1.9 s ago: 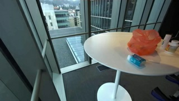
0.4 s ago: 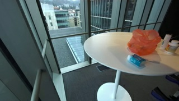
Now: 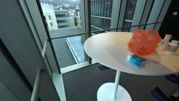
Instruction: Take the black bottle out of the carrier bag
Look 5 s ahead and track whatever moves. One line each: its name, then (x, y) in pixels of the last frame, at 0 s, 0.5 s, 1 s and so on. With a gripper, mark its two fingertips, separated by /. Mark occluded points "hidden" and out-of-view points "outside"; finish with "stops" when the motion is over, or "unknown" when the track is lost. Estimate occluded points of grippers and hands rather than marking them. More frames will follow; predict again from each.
gripper: outside/(174, 20) (173, 22)/(163, 22) (172, 22)/(162, 23) (168, 25)/(158, 26) (161, 27)/(152, 28) (155, 30)/(147, 31) (152, 34)/(143, 35) (151, 35)/(143, 35) (148, 37)/(140, 37) (146, 38)/(139, 39) (144, 38)/(140, 40)

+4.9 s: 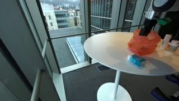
gripper: (144, 38)/(139, 40) (144, 38)/(140, 40) (144, 39)/(140, 41) (145, 40)/(140, 42) (144, 40)/(140, 42) (143, 40)/(139, 43) (143, 42)/(139, 44) (142, 43)/(138, 46) (141, 44)/(138, 47) (141, 46)/(138, 48) (140, 47)/(138, 48)

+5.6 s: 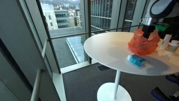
black bottle with yellow cap: (140, 45) (143, 39) (147, 31) (151, 25) (154, 25) (153, 29) hidden hidden hidden hidden hidden
gripper: (143, 45)/(141, 47) (147, 39)/(144, 41) (151, 32)/(148, 33) (156, 25)/(152, 25) (160, 24)/(156, 24) (159, 29)/(154, 30) (155, 34)/(151, 35) (154, 38)/(150, 39) (153, 41)/(149, 41) (155, 37)/(147, 38) (155, 32)/(147, 33)

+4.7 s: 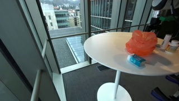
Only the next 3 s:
gripper: (154, 36)/(147, 37) (156, 30)/(148, 31) (162, 25)/(155, 25) (167, 18)/(159, 18) (167, 14)/(160, 14) (170, 8)/(163, 8) (171, 8)/(164, 8)

